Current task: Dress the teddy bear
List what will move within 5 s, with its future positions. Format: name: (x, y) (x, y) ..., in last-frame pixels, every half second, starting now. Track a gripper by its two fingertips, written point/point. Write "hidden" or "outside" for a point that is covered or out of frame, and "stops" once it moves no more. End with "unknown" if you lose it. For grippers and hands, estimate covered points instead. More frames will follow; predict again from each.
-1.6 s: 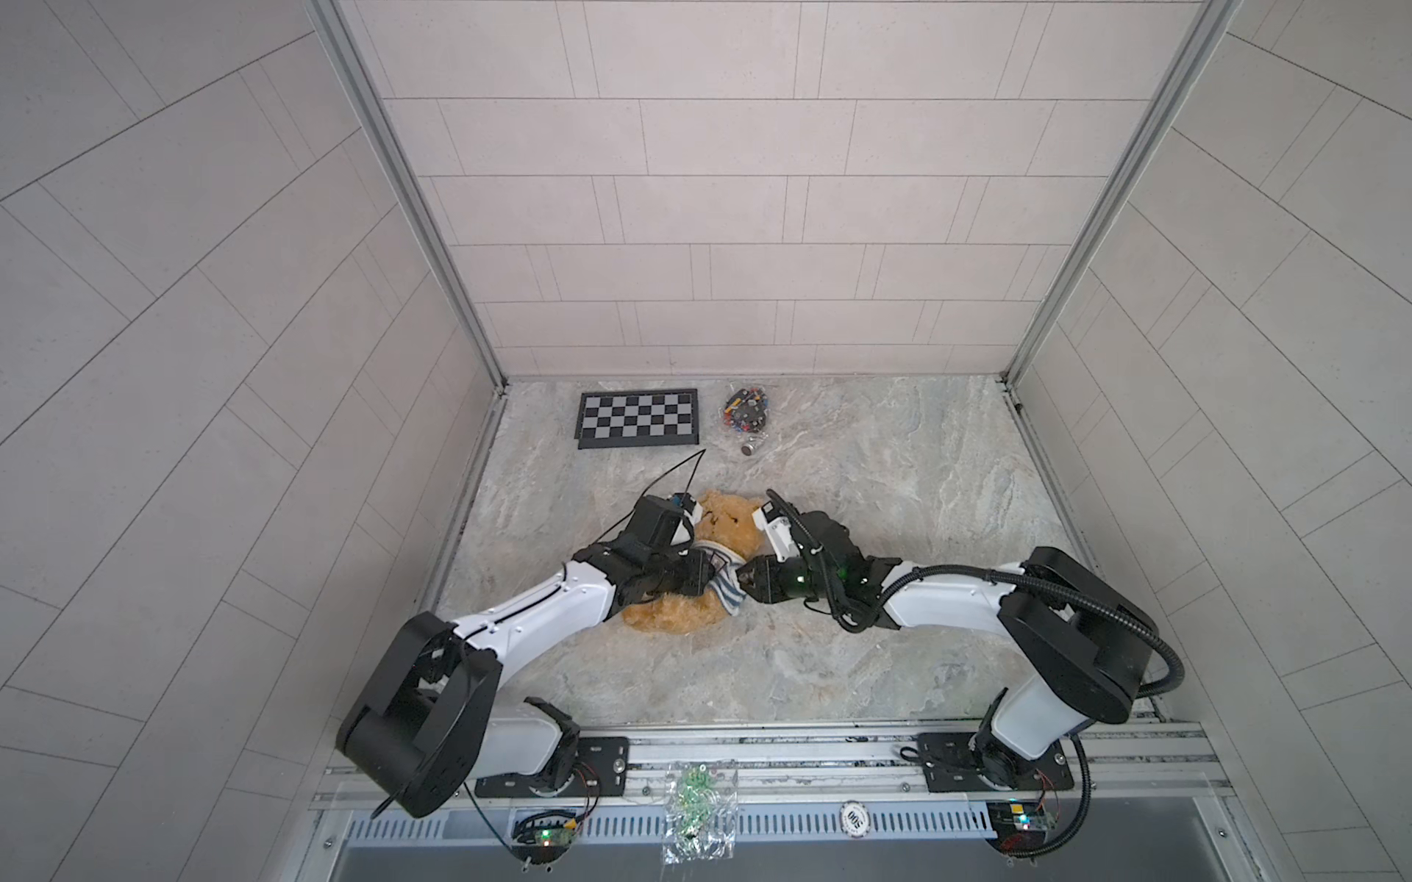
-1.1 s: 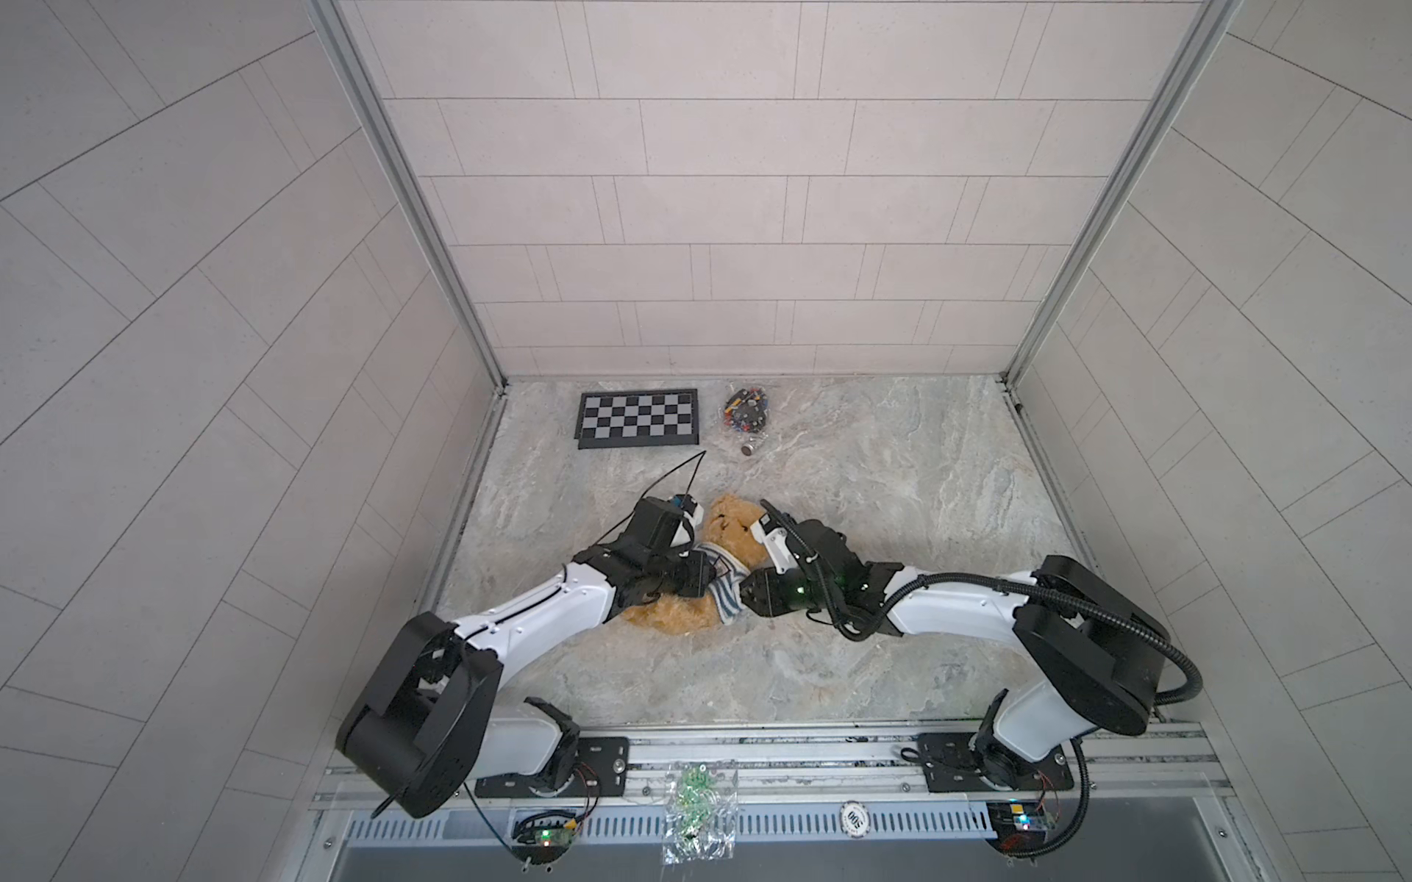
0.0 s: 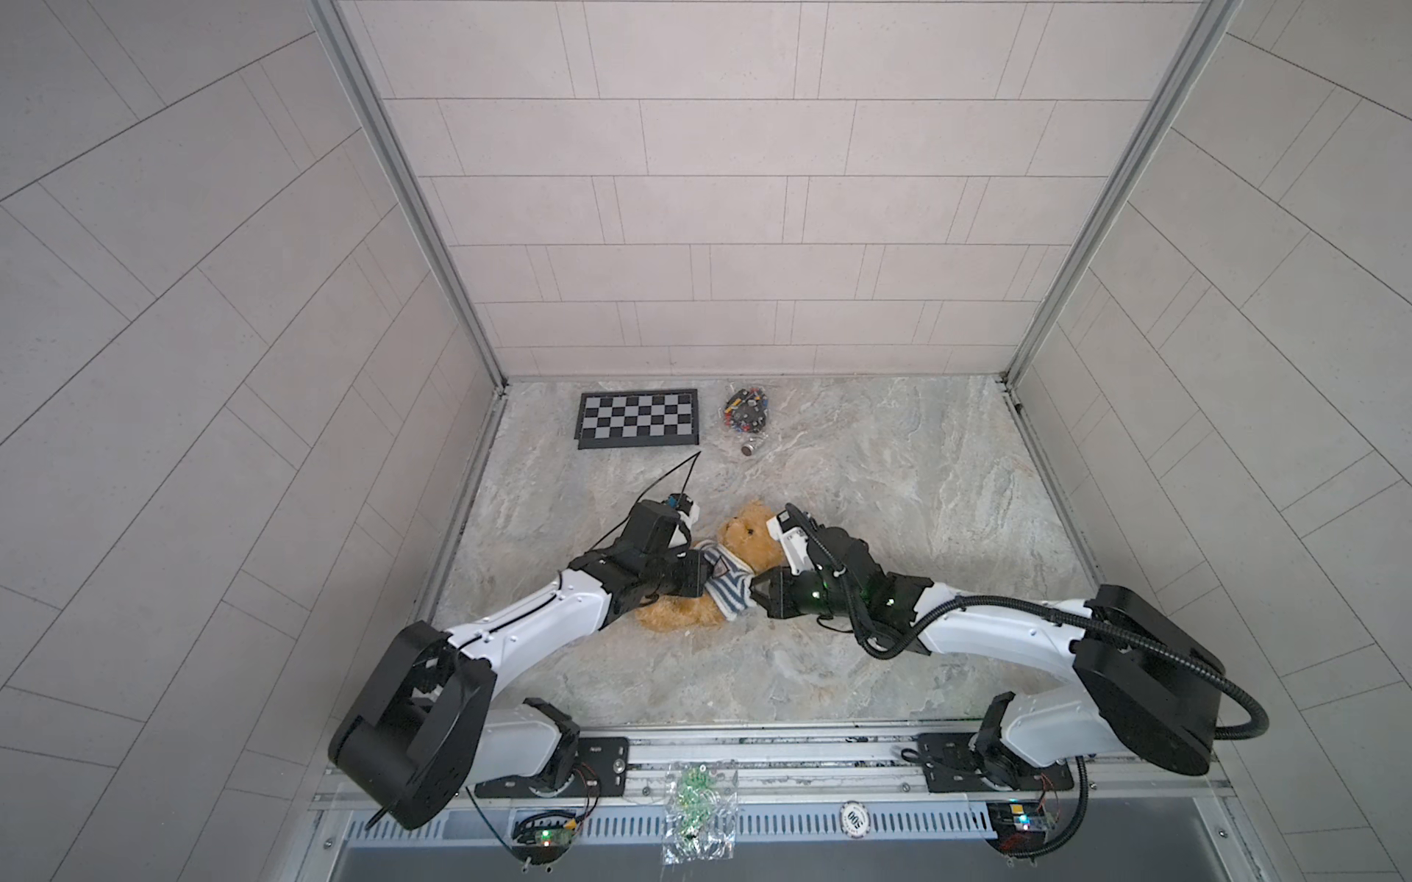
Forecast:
brown teddy bear: (717, 571) (723, 568) (726, 566) (728, 565) (734, 566) (741, 567) (750, 571) (752, 571) (754, 575) (760, 587) (765, 593)
striped sweater: (721, 578) (726, 574) (727, 571) (727, 572) (730, 575) (737, 578) (746, 580) (747, 581) (748, 586) stops
left gripper: (715, 564)/(713, 573) (730, 592)/(724, 605) (736, 607)/(729, 620) (728, 603)/(722, 614) (716, 600)/(712, 610) (710, 598)/(708, 606) (724, 593)/(719, 602) stops
right gripper: (750, 582)/(752, 593) (754, 579)/(756, 590) (755, 578)/(757, 589) (751, 579)/(754, 590) (748, 583)/(753, 593) (746, 589)/(752, 598) (744, 613)/(752, 624) (751, 615)/(760, 629) (761, 594)/(773, 620) (755, 583)/(767, 606) (735, 599)/(746, 614)

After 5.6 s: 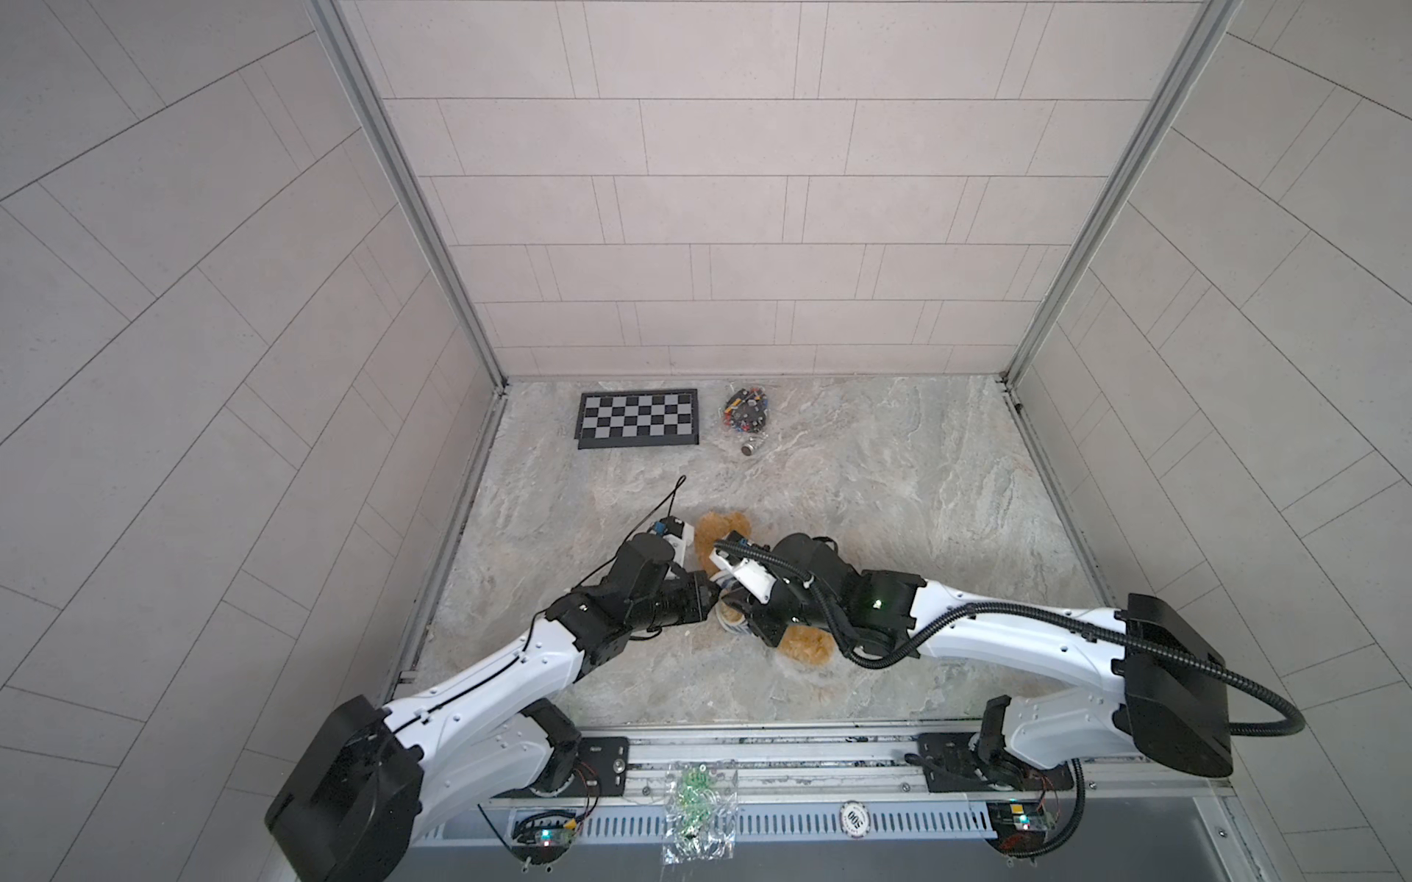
left gripper: (724, 587)/(719, 595) (721, 589)/(719, 598) (714, 591)/(712, 599) (720, 580)/(717, 589) (732, 585)/(730, 594) (731, 587)/(729, 595) (730, 584)/(728, 593) (721, 593)/(719, 602) (741, 567)/(737, 591) (747, 548)/(742, 569) (752, 529)/(748, 547)
right gripper: (726, 593)/(739, 611) (739, 576)/(748, 587) (756, 561)/(761, 570) (757, 553)/(762, 561) (751, 549)/(756, 558) (748, 547)/(753, 556) (770, 534)/(774, 545) (788, 536)/(794, 549) (785, 518)/(792, 531) (784, 549)/(795, 569) (783, 580)/(799, 606)

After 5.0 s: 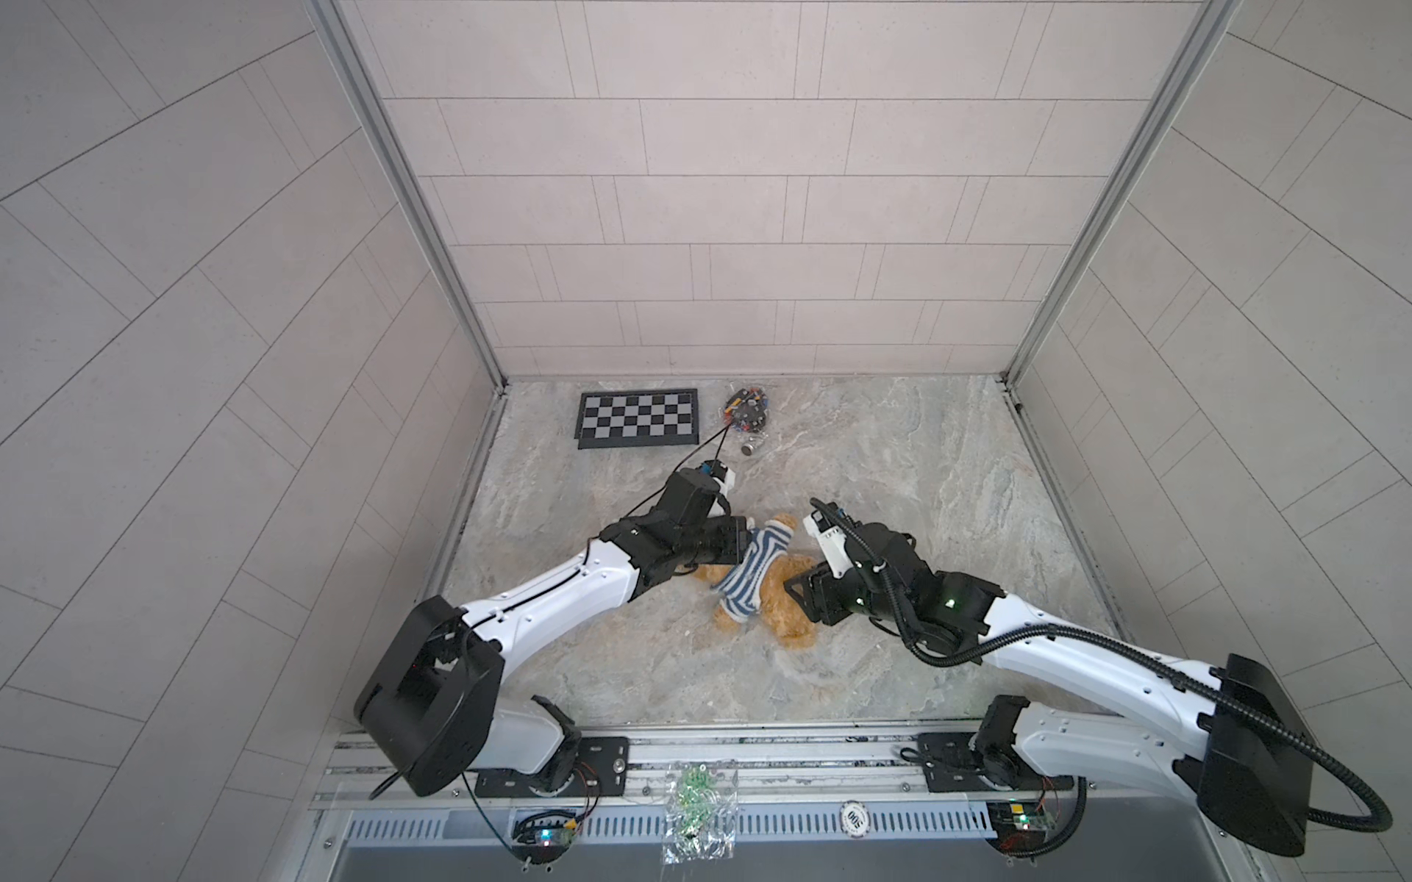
left gripper: (752, 529)/(748, 547) (751, 529)/(746, 547) (746, 536)/(740, 555) (740, 543)/(734, 564) (733, 547)/(728, 571) (718, 550)/(714, 572) (718, 555)/(714, 574) (727, 548)/(722, 564) (732, 532)/(727, 544) (725, 528)/(721, 539) (716, 533)/(710, 547)

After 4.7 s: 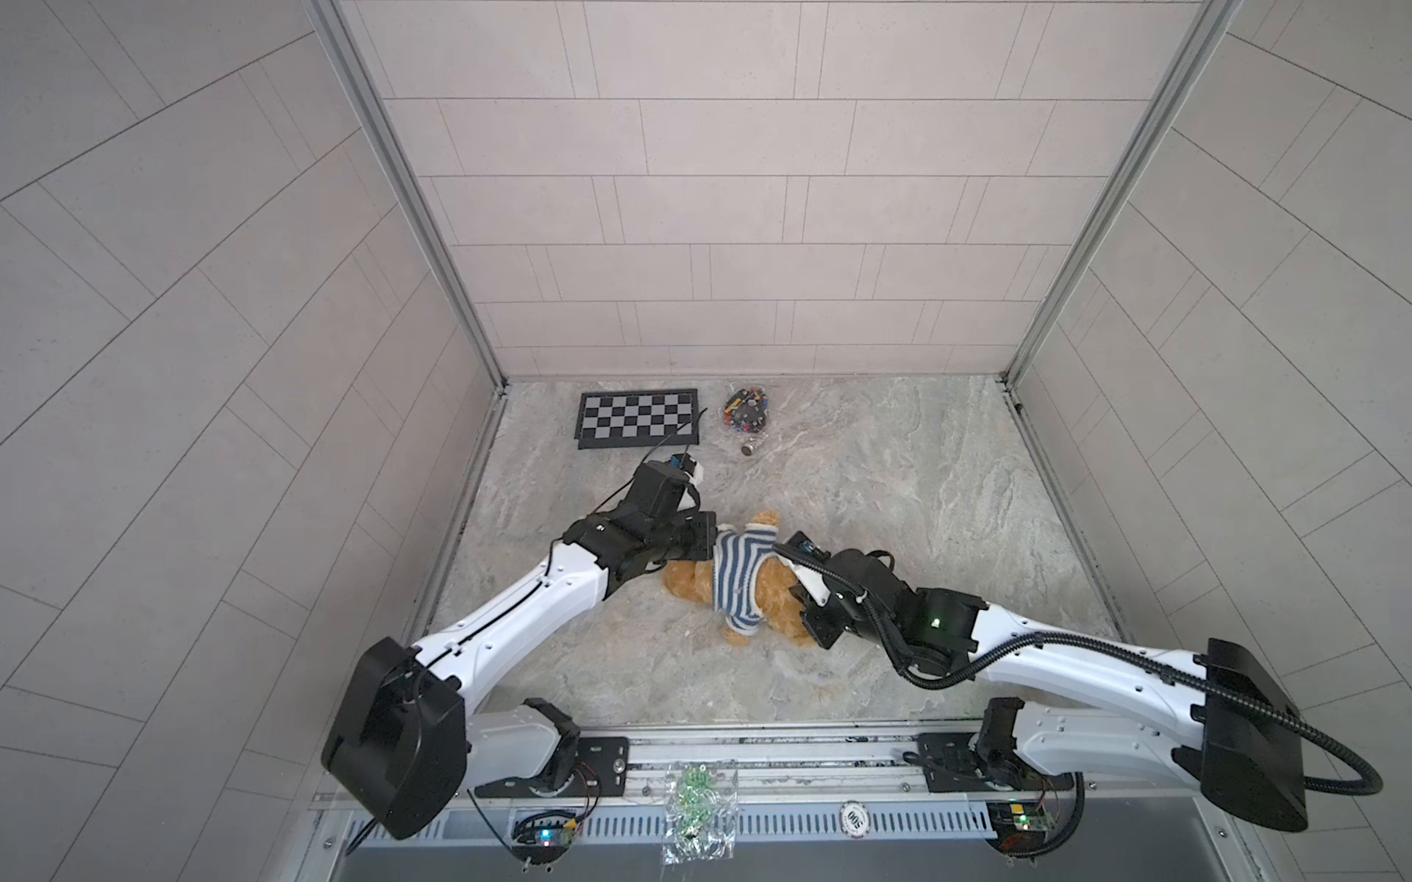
left gripper: (721, 527)/(717, 538) (712, 537)/(706, 554) (703, 547)/(695, 569) (706, 583)/(693, 606) (711, 595)/(701, 613) (710, 591)/(704, 604) (700, 590)/(695, 601) (699, 587)/(694, 598) (710, 577)/(703, 593) (729, 561)/(717, 586) (720, 551)/(710, 573)

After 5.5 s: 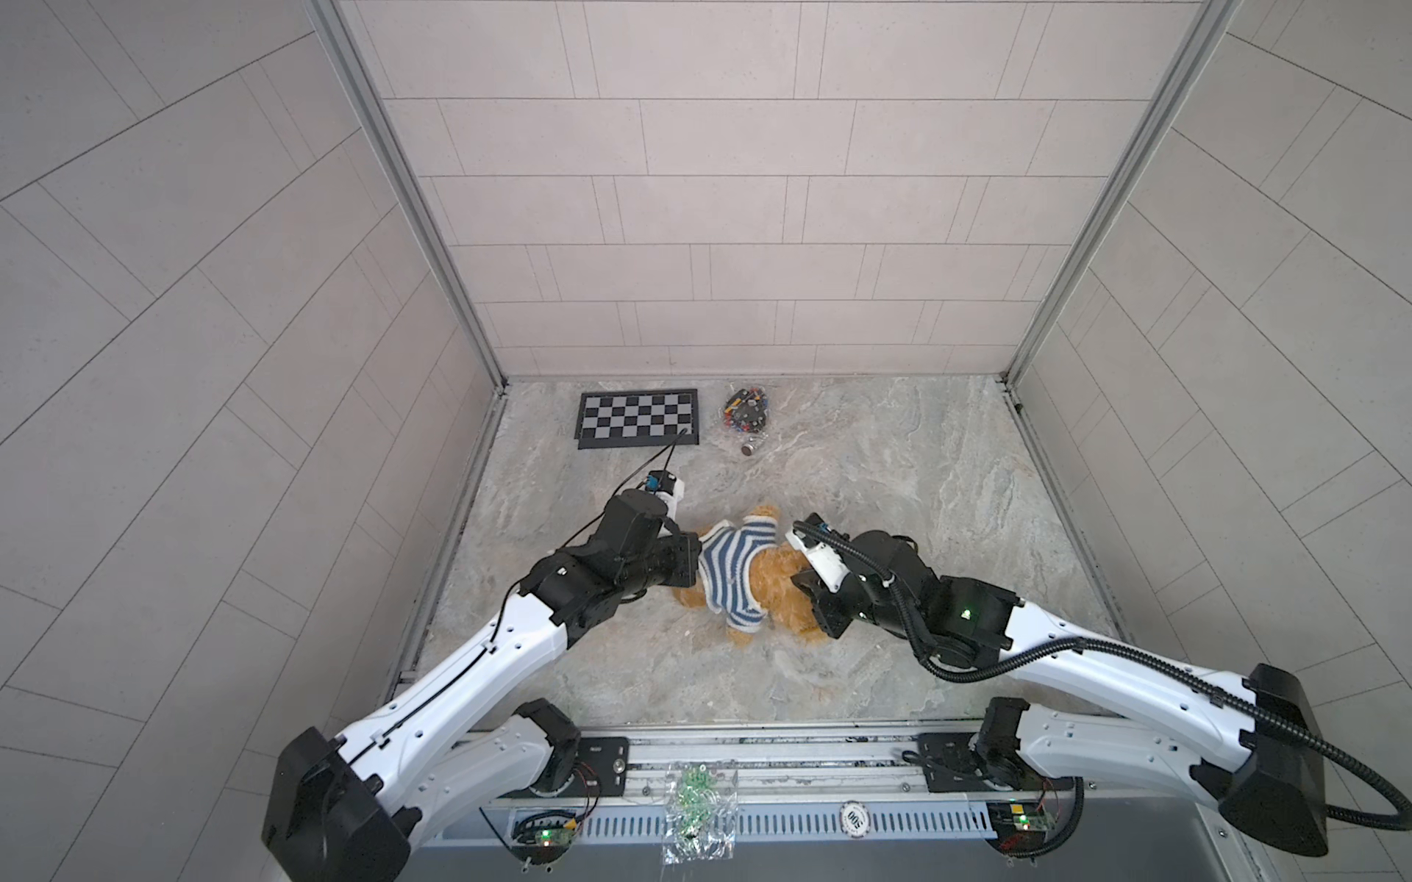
left gripper: (704, 542)/(699, 558) (704, 547)/(695, 569) (721, 611)/(706, 637) (745, 607)/(727, 631) (739, 605)/(724, 628) (741, 594)/(727, 616) (747, 594)/(734, 614) (750, 599)/(739, 617) (752, 594)/(740, 613) (743, 576)/(731, 597) (719, 570)/(709, 592)
right gripper: (792, 578)/(819, 617) (792, 573)/(819, 615) (788, 558)/(812, 593) (786, 554)/(810, 589) (788, 553)/(814, 587) (792, 556)/(819, 587) (798, 578)/(826, 606) (794, 597)/(824, 624) (789, 600)/(818, 628) (801, 582)/(827, 615) (801, 580)/(827, 613)

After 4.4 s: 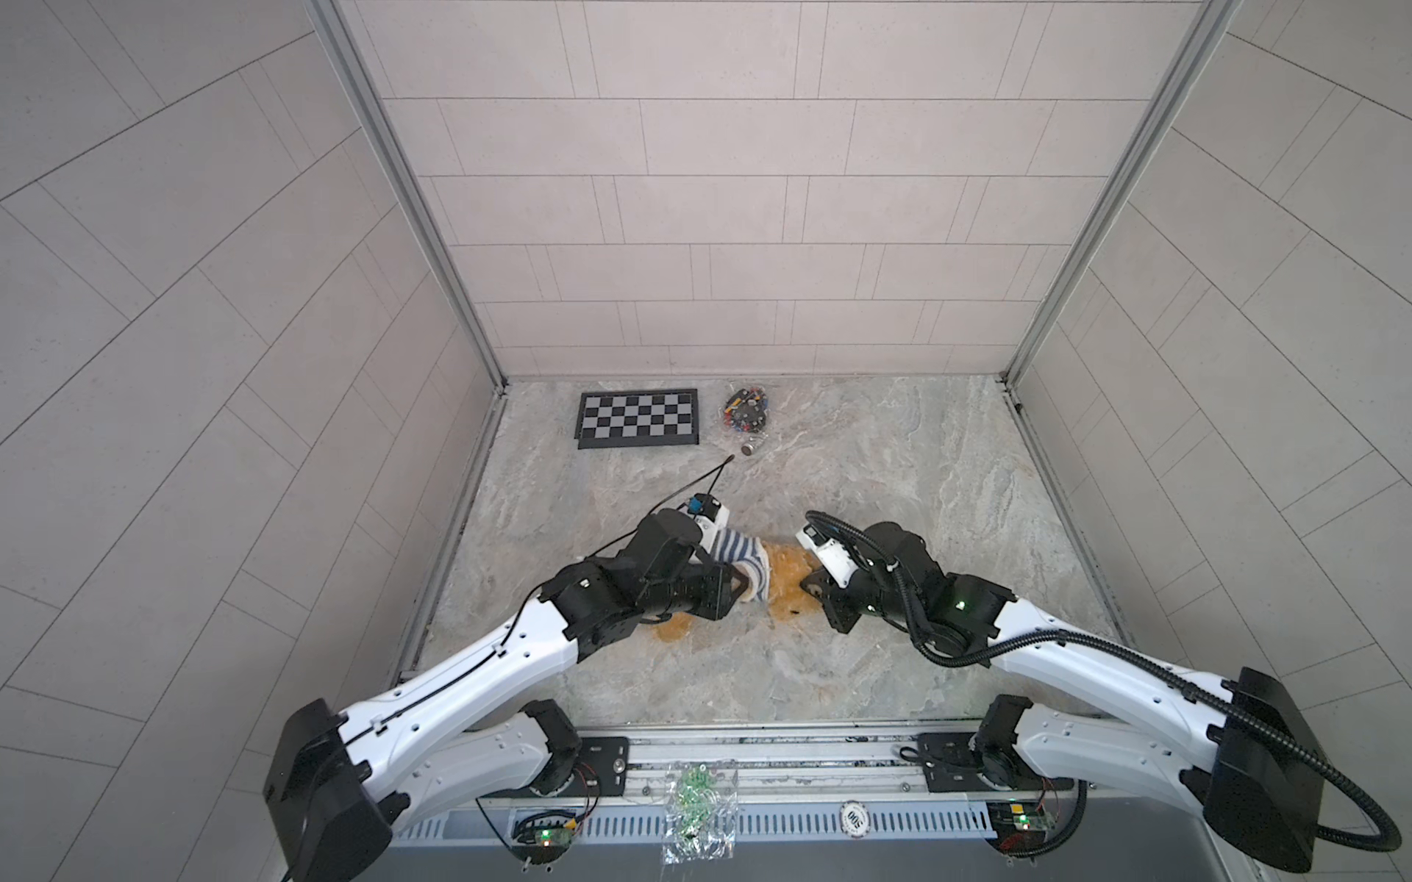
brown teddy bear: (739, 578) (739, 578) (740, 578) (742, 578) (743, 579) (744, 577) (746, 565) (748, 556) (752, 547) stops
striped sweater: (739, 567) (741, 567) (740, 567) (738, 567) (735, 569) (733, 569) (735, 556) (739, 549) (746, 540) stops
left gripper: (750, 578)/(737, 598) (717, 571)/(706, 593) (719, 569)/(712, 585) (711, 574)/(706, 587) (707, 587)/(700, 605) (701, 594)/(693, 616) (689, 579)/(685, 601) (697, 551)/(693, 573) (708, 538)/(704, 558) (713, 534)/(708, 553) (713, 523)/(706, 545)
right gripper: (801, 582)/(827, 615) (801, 580)/(827, 613) (803, 580)/(828, 613) (804, 578)/(828, 610) (800, 574)/(824, 603) (795, 567)/(819, 592) (790, 544)/(812, 564) (797, 547)/(821, 569) (814, 562)/(841, 589) (803, 549)/(830, 573) (808, 536)/(832, 564)

